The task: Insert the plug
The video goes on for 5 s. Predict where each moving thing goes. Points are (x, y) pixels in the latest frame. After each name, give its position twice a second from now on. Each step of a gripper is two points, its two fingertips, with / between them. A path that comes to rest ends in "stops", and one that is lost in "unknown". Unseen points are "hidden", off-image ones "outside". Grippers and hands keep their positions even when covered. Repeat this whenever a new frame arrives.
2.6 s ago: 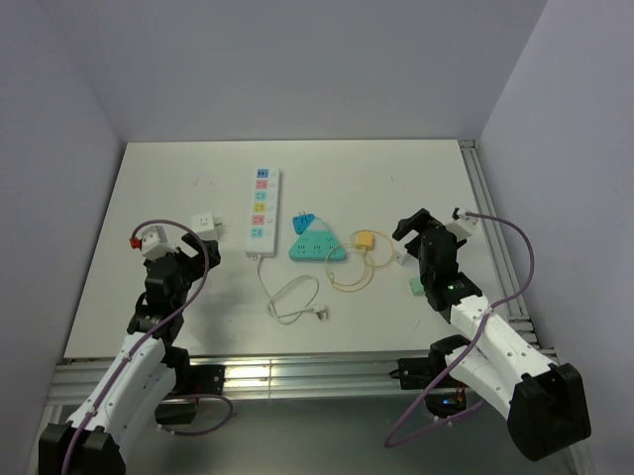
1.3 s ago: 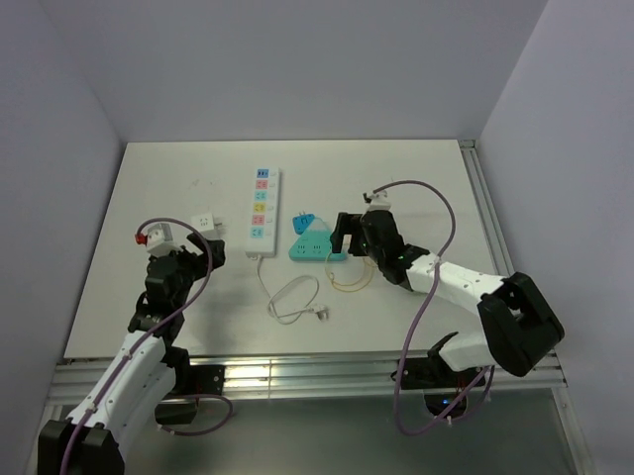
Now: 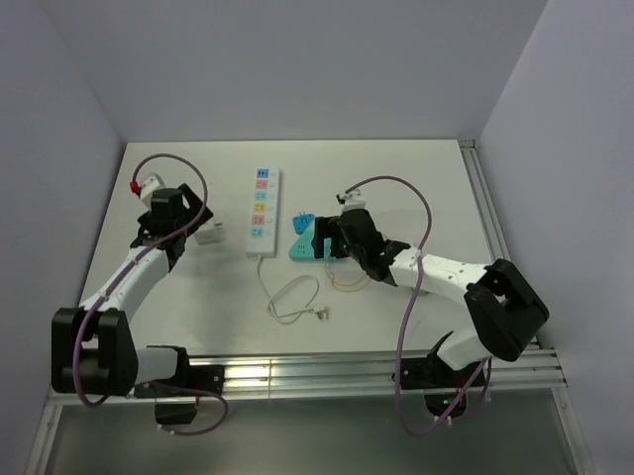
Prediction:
white cube plug adapter: (207, 231) (206, 231) (206, 231) (217, 232) (228, 236) (231, 241) (234, 242) (234, 244) (242, 247) (257, 226) (272, 223)
robot's left gripper: (176, 228)/(202, 209) (183, 229)/(210, 212) (187, 236)/(213, 220) (197, 233)/(216, 223) (213, 239)/(234, 229) (216, 250)/(242, 238) (216, 245)/(240, 234) (217, 245)/(236, 234) (224, 255)/(243, 244) (245, 229)/(260, 213) (261, 228)/(273, 209)
robot's right gripper: (313, 242)/(343, 238) (313, 242)/(342, 238) (314, 242)/(343, 237) (310, 243)/(339, 238) (307, 243)/(335, 237) (307, 243)/(335, 237) (307, 243)/(335, 237) (307, 243)/(335, 237) (299, 254)/(324, 245) (285, 239)/(309, 243) (276, 226)/(299, 232)

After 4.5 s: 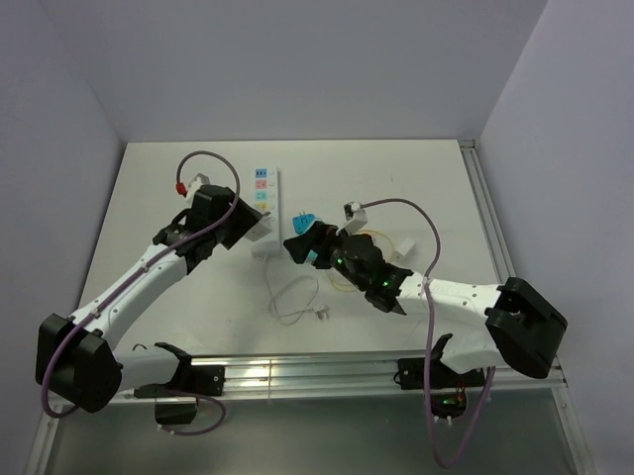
white cube plug adapter: (256, 227) (271, 223) (286, 221) (292, 220) (300, 216) (305, 210) (294, 206) (284, 209) (277, 213) (266, 210) (237, 212)
robot's left gripper: (244, 230)/(259, 215) (260, 228)/(272, 209) (278, 228)/(290, 209) (283, 228)/(294, 209) (272, 225)/(294, 201) (251, 227)/(274, 221) (262, 223)/(286, 238) (260, 217)/(287, 230) (264, 211)/(290, 223) (269, 208)/(287, 217) (221, 217)/(242, 214)
robot's right gripper: (285, 241)/(310, 244) (277, 227)/(300, 233) (271, 224)/(293, 230) (280, 221)/(295, 227) (282, 223)/(298, 229) (305, 213)/(319, 223) (289, 207)/(300, 220) (280, 211)/(289, 225) (273, 217)/(283, 231) (267, 211)/(281, 228) (282, 206)/(306, 214)

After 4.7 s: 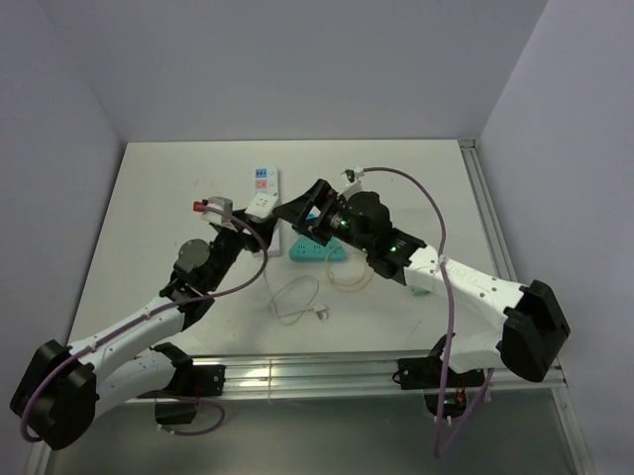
white cube plug adapter: (262, 208) (215, 216) (208, 221) (209, 222) (210, 222) (221, 215) (242, 200) (247, 220) (250, 234) (260, 233) (262, 237)
white power strip with coloured sockets: (266, 212) (266, 212) (266, 212) (266, 212) (266, 212) (279, 233) (280, 266) (282, 278) (286, 278) stops
teal triangular power strip: (317, 244) (317, 244) (317, 244) (317, 245) (318, 245) (327, 244) (333, 245) stops
robot's left gripper: (254, 208)/(275, 213) (204, 221)/(223, 215) (194, 228)/(214, 220) (197, 228)/(217, 221) (198, 228)/(217, 221) (203, 226)/(222, 220) (230, 188)/(252, 188) (236, 216)/(258, 219) (240, 233)/(260, 238) (257, 231)/(274, 240) (254, 233)/(271, 245)
robot's right gripper: (275, 209)/(293, 224) (267, 224)/(298, 227) (249, 239)/(280, 236) (247, 240)/(278, 236) (254, 242)/(279, 239) (277, 268)/(303, 260) (296, 306)/(317, 288) (295, 315)/(316, 295) (298, 305)/(322, 287) stops

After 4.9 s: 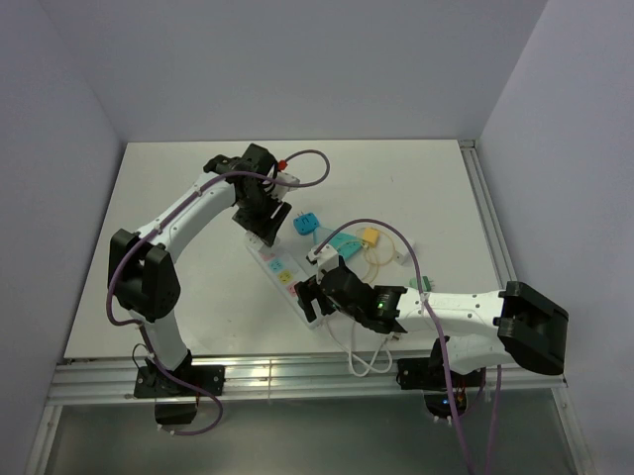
white cube plug adapter: (262, 237) (262, 241) (262, 243) (263, 244) (263, 246) (263, 247) (263, 248) (260, 253) (256, 259) (254, 265) (256, 270)
robot's left gripper: (255, 233)/(272, 244) (254, 237)/(270, 250) (255, 238)/(269, 251) (256, 239)/(271, 252) (256, 239)/(270, 253) (256, 241)/(269, 256) (258, 241)/(270, 256) (258, 243)/(272, 257) (254, 249)/(270, 262) (253, 251)/(272, 261) (256, 255)/(276, 263)

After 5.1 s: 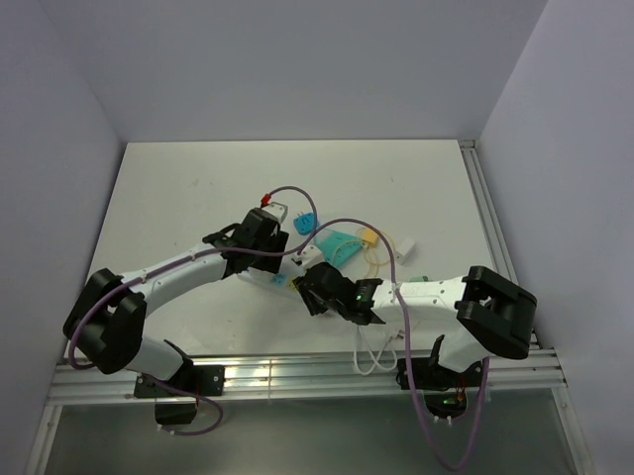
white cube plug adapter: (258, 271) (263, 274) (268, 276) (275, 285) (281, 293) stops
white power strip with coloured sockets: (291, 284) (298, 285) (304, 286) (310, 289) (316, 293) stops
robot's left gripper: (257, 256)/(278, 263) (256, 264)/(277, 266) (260, 270)/(283, 270) (264, 278)/(286, 277) (265, 285)/(287, 284) (265, 287)/(288, 285) (267, 287)/(289, 284) (266, 294)/(301, 292) (254, 273)/(290, 268) (242, 274)/(274, 263) (246, 283)/(272, 273)
robot's right gripper: (304, 298)/(314, 291) (308, 290)/(309, 289) (308, 287)/(308, 287) (306, 282)/(306, 282) (301, 281)/(301, 281) (299, 281)/(299, 281) (299, 280)/(299, 280) (310, 280)/(310, 280) (322, 282)/(322, 282) (322, 283)/(330, 281) (301, 298)/(313, 295)

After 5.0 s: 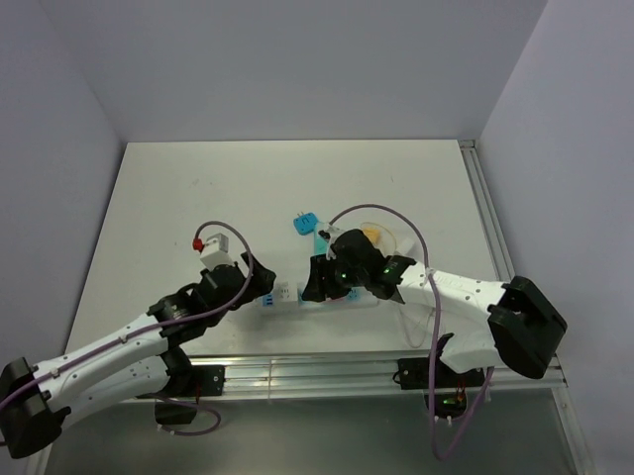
white cube plug adapter: (285, 294) (277, 283) (269, 270) (266, 264) stops
white power strip with coloured sockets: (319, 296) (312, 289) (303, 281) (299, 277) stops
blue plug adapter: (306, 223) (306, 223) hidden (306, 223) (306, 223) (306, 224) (306, 225) (306, 223) (307, 217) (316, 218) (325, 281)
robot's left gripper: (246, 283)/(273, 273) (260, 294)/(269, 290) (254, 281)/(261, 276) (238, 275)/(255, 266) (238, 265)/(261, 256) (235, 262)/(262, 254) (233, 264)/(260, 256) (233, 263)/(259, 255) (231, 262)/(257, 254) (231, 258)/(257, 247) (240, 234)/(265, 224)
robot's right gripper: (302, 297)/(315, 294) (281, 294)/(290, 292) (268, 282)/(279, 279) (282, 261)/(301, 257) (315, 239)/(338, 237) (298, 212)/(324, 204) (295, 223)/(320, 212) (295, 231)/(318, 219) (296, 224)/(315, 214) (303, 207)/(325, 199) (312, 290)/(333, 280)

